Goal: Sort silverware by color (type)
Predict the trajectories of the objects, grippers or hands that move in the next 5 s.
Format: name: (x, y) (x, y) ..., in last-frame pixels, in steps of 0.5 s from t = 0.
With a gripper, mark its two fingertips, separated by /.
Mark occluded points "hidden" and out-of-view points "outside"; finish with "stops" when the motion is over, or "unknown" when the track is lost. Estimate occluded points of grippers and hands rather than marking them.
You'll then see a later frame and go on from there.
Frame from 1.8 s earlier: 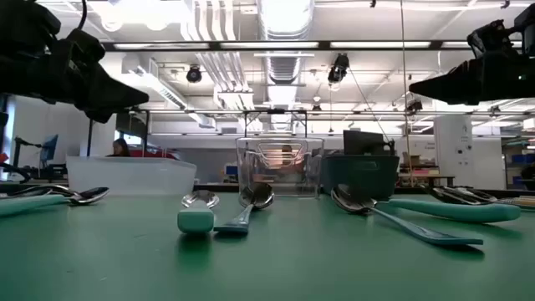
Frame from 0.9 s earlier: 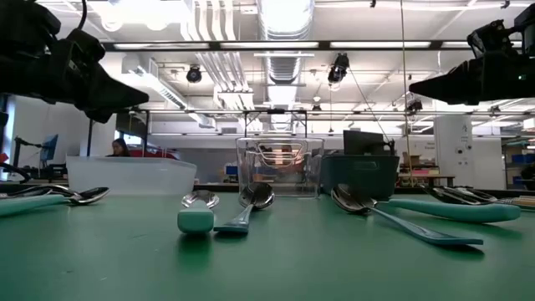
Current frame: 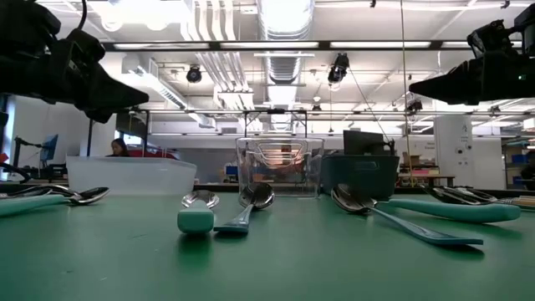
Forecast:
robot's left gripper: (147, 101)/(147, 101) (147, 101)/(147, 101) (147, 101)/(147, 101) (147, 101)/(147, 101) (147, 101)/(147, 101) (147, 101)/(147, 101) (150, 63)/(150, 63) outside (185, 5)/(185, 5) (195, 15)/(195, 15) (196, 10)/(196, 10)
robot's right gripper: (407, 105)/(406, 105) (407, 105)/(406, 105) (407, 90)/(406, 95) (408, 56)/(406, 62) (392, 48)/(390, 55) (384, 69)/(385, 75) (404, 88)/(406, 93) (425, 96)/(428, 102) (444, 107)/(446, 114) (413, 138)/(418, 143) (531, 156)/(530, 157)

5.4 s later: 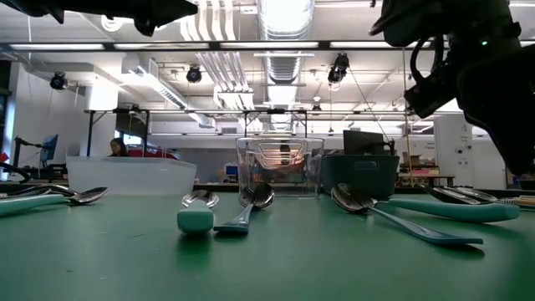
blue-handled spoon: (480, 199) (480, 199) (480, 199) (482, 200) (422, 162) (346, 115) (292, 81) (261, 63) (248, 67) (245, 83) (254, 110)
robot's left gripper: (196, 10)/(196, 10) (196, 10)/(196, 10) (196, 10)/(196, 10) (196, 10)/(196, 10) (196, 10)/(196, 10) (197, 5)/(197, 5) outside outside stops
robot's right gripper: (528, 174)/(526, 174) (505, 179)/(499, 178) (513, 206)/(503, 202) (508, 220)/(506, 219) (471, 199)/(471, 199) (336, 117)/(336, 117) (269, 54)/(269, 54) (251, 47)/(251, 47) (236, 56)/(237, 57) (239, 71)/(239, 71) (258, 109)/(259, 109)

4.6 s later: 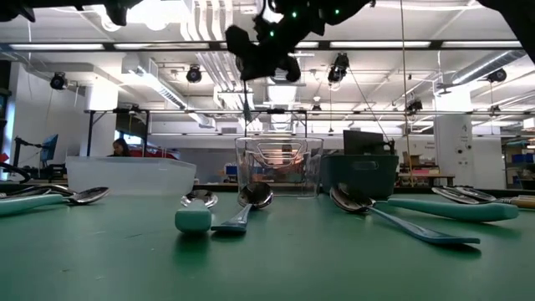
blue-handled spoon: (245, 86) (256, 116) (265, 141) (271, 147) (278, 153) (280, 160) (279, 168) (278, 175) (275, 179) (269, 189) (269, 189)
robot's left gripper: outside outside outside outside outside outside outside outside outside outside (190, 11)/(190, 11)
robot's right gripper: (243, 80)/(243, 81) (264, 116)/(264, 116) (261, 139)/(261, 139) (262, 141)/(263, 141) (279, 152)/(279, 152) (271, 155)/(271, 155) (272, 167)/(272, 168) (273, 176)/(273, 176) (270, 174)/(272, 174) (269, 162)/(274, 163) (291, 101)/(294, 102)

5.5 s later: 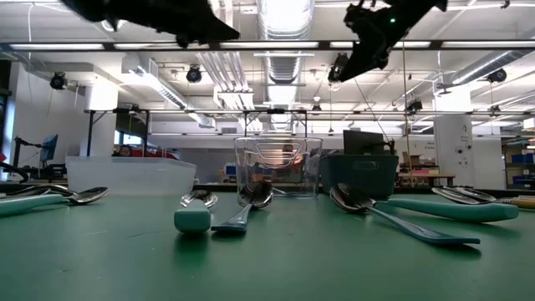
robot's left gripper: (239, 38)/(239, 38) (257, 110)/(257, 110) (275, 137)/(275, 137) (272, 163)/(272, 163) (270, 175)/(270, 175) (270, 181)/(270, 181) (274, 160)/(274, 160) (261, 110)/(261, 110) (235, 62)/(235, 62) (214, 46)/(214, 46) (207, 41)/(207, 41)
robot's right gripper: (338, 80)/(338, 81) (345, 83)/(345, 83) (344, 84)/(344, 84) (344, 84)/(344, 85) (344, 84)/(344, 85) (344, 84)/(344, 85) (336, 78)/(336, 79) (298, 88)/(298, 89) (268, 114)/(268, 115) (261, 147)/(261, 147) (266, 171)/(266, 171)

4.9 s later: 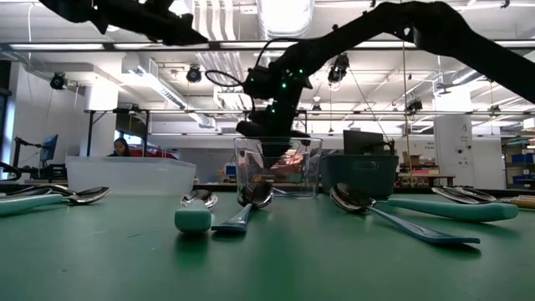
robot's left gripper: (206, 40)/(206, 40) (201, 46)/(201, 46) (201, 46)/(201, 46) (201, 47)/(201, 47) (201, 47)/(201, 47) (201, 47)/(201, 47) (201, 48)/(201, 48) (201, 50)/(201, 50) (210, 50)/(210, 50) (219, 47)/(219, 47) (203, 44)/(203, 44)
robot's right gripper: (265, 168)/(266, 168) (269, 184)/(269, 184) (270, 184)/(271, 184) (272, 187)/(272, 187) (277, 184)/(277, 184) (267, 183)/(267, 183) (273, 184)/(273, 184) (274, 145)/(275, 145) (292, 96)/(292, 96) (315, 78)/(315, 78) (325, 88)/(325, 88)

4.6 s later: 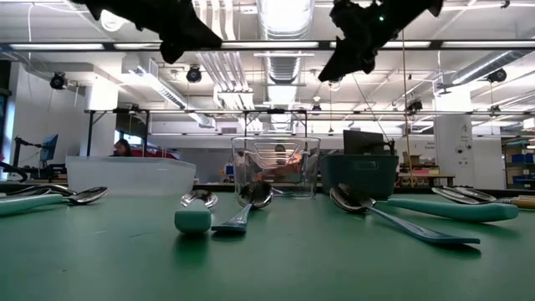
mint-handled spoon: (46, 201) (46, 201) (46, 201) (46, 201) (46, 201) (46, 201) (49, 201) (54, 201) (59, 201) (78, 165) (98, 128)
robot's left gripper: (220, 43)/(220, 43) (196, 44)/(196, 44) (131, 68)/(131, 68) (84, 139)/(84, 139) (49, 174)/(58, 173) (47, 191)/(60, 193) (54, 191)/(66, 192) (65, 193)/(77, 194) (71, 208)/(79, 209) (88, 193)/(90, 193) (128, 129)/(130, 129)
robot's right gripper: (318, 79)/(318, 79) (325, 89)/(325, 89) (329, 97)/(329, 97) stops

